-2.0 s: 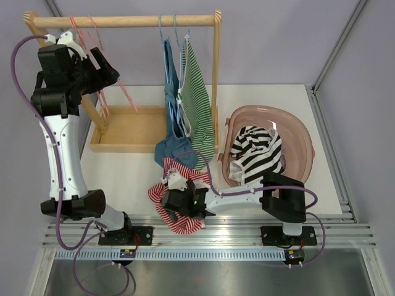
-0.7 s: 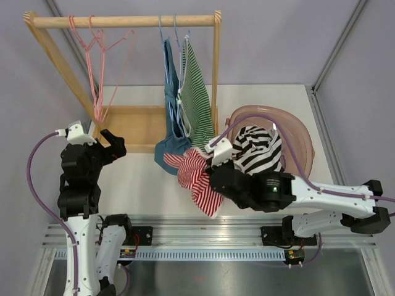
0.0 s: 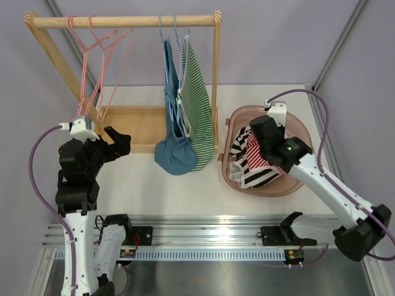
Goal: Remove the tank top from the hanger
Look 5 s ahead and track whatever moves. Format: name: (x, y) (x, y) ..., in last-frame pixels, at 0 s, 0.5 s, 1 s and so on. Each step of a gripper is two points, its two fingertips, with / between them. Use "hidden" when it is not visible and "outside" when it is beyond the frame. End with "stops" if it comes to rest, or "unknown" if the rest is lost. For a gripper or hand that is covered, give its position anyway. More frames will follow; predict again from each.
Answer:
blue tank top: (175, 122) (175, 122) (174, 122) (173, 121) (172, 120) (160, 119) (141, 145) (145, 185) (148, 194) (151, 192) (159, 189)
light blue wire hanger: (169, 77) (169, 77) (168, 76) (165, 73) (162, 70) (137, 66) (115, 109) (135, 167) (142, 183) (144, 184) (152, 177)
robot's left gripper: (108, 142)/(129, 136) (103, 114)/(127, 115) (139, 83)/(165, 84) (153, 64)/(166, 64) (161, 66)/(161, 66) (136, 60)/(137, 60) (109, 97)/(110, 97) (133, 170)/(133, 170) (149, 184)/(149, 184) (149, 183)/(150, 184) (146, 183)/(146, 183)
robot's right gripper: (272, 136)/(273, 136) (259, 144)/(282, 147) (263, 136)/(286, 140) (260, 144)/(283, 145) (260, 146)/(283, 146) (259, 148)/(281, 147) (232, 150)/(244, 141) (193, 169)/(199, 159) (175, 169)/(188, 163) (183, 162)/(183, 162) (208, 146)/(208, 146)

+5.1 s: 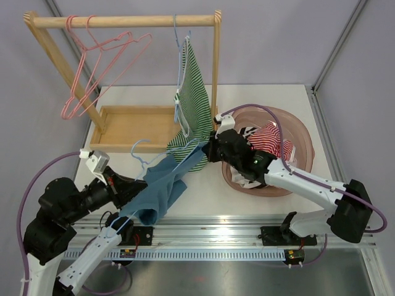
blue tank top: (160, 188) (165, 189) (202, 201) (200, 208) (198, 210) (197, 210) (197, 210) (197, 211) (200, 207) (233, 176) (266, 144)
light blue wire hanger: (154, 175) (165, 138) (135, 110) (128, 122) (124, 110) (121, 74) (121, 65) (126, 61) (128, 58) (127, 61) (127, 63)
pink wire hanger: (110, 64) (107, 63) (110, 64) (110, 64) (108, 63) (108, 63) (104, 63) (104, 61) (104, 60) (102, 62) (99, 65)
robot's left gripper: (147, 182)/(147, 182) (152, 147)/(152, 147) (122, 127)/(122, 127) (107, 130)/(108, 130) (121, 107)/(122, 107) (116, 67)/(116, 67) (122, 64)/(122, 64) (97, 74)/(125, 72) (96, 115)/(124, 111) (106, 144)/(131, 141) (107, 147)/(131, 143)
robot's right gripper: (204, 148)/(204, 148) (186, 149)/(186, 149) (174, 167)/(174, 167) (187, 186)/(188, 185) (197, 206)/(213, 195) (198, 207)/(212, 195) (195, 212)/(211, 201) (188, 207)/(207, 197) (194, 208)/(194, 207) (209, 174)/(209, 174) (276, 129)/(277, 129)

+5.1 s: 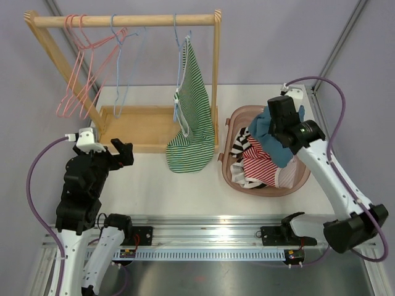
blue tank top: (275, 134) (261, 148) stops
green and white striped tank top: (194, 116) (194, 116) (194, 116) (194, 116) (192, 116) (188, 114) (180, 116) (166, 148) (166, 178) (169, 177) (173, 177)
light blue wire hanger: (181, 69) (181, 69) (181, 69) (180, 68) (179, 67) (172, 64) (157, 67) (143, 116) (146, 162) (148, 166) (149, 168)
robot's left gripper: (107, 147)/(131, 143) (111, 145)/(134, 143) (112, 125)/(136, 124) (145, 90)/(168, 93) (170, 72)/(184, 75) (179, 70)/(179, 70) (158, 64)/(158, 64) (144, 124)/(145, 124) (147, 168)/(147, 168) (149, 172)/(150, 172) (149, 176)/(149, 176)
robot's right gripper: (278, 128)/(278, 128) (260, 148)/(260, 148) (256, 129)/(278, 134) (255, 129)/(277, 131) (247, 146)/(264, 144) (247, 149)/(263, 146) (246, 148)/(261, 145) (234, 142)/(240, 139) (178, 153)/(192, 148) (177, 142)/(178, 141) (197, 129)/(197, 129)

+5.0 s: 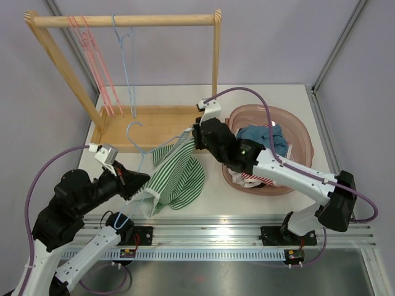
green and white striped tank top: (173, 177) (171, 182) (169, 186) (168, 192) (168, 198) (186, 194) (190, 195) stops
light blue wire hanger: (149, 169) (150, 155) (145, 130) (130, 93) (119, 61) (129, 93) (143, 91) (149, 63) (149, 62) (150, 64) (151, 65)
robot's left gripper: (149, 176)/(149, 176) (149, 174)/(149, 174) (150, 145)/(150, 146) (152, 107)/(152, 107) (136, 86)/(136, 86) (137, 108)/(137, 108) (148, 102)/(149, 102) (154, 63)/(155, 63) (152, 68)/(155, 67) (127, 72)/(155, 69) (97, 126)/(124, 126)
robot's right gripper: (195, 131)/(195, 131) (200, 128)/(200, 128) (187, 135)/(187, 135) (179, 150)/(179, 150) (194, 178)/(194, 178) (192, 161)/(193, 160) (179, 174)/(198, 162) (190, 179)/(208, 167) (192, 186)/(210, 174) (185, 186)/(203, 175) (186, 197)/(203, 185)

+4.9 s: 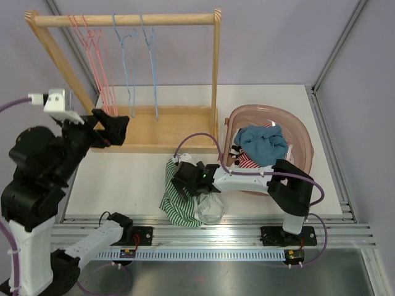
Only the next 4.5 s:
green and white striped tank top: (190, 195) (186, 198) (198, 175) (241, 126) (286, 130) (271, 158) (269, 161) (270, 155) stops
robot's left gripper: (100, 115)/(128, 115) (104, 160)/(128, 160) (105, 161)/(128, 158) (104, 160)/(128, 158) (104, 160)/(127, 157) (103, 160)/(127, 156) (96, 164)/(120, 155) (91, 158)/(117, 151) (82, 164)/(110, 158) (82, 174)/(110, 167)
robot's right gripper: (185, 195)/(202, 184) (192, 192)/(192, 192) (197, 146)/(197, 146) (261, 86)/(261, 86) (310, 85)/(310, 85) (272, 135)/(272, 135) (254, 141)/(266, 145) (269, 116)/(292, 120) (293, 143)/(321, 146) (293, 162)/(321, 165)

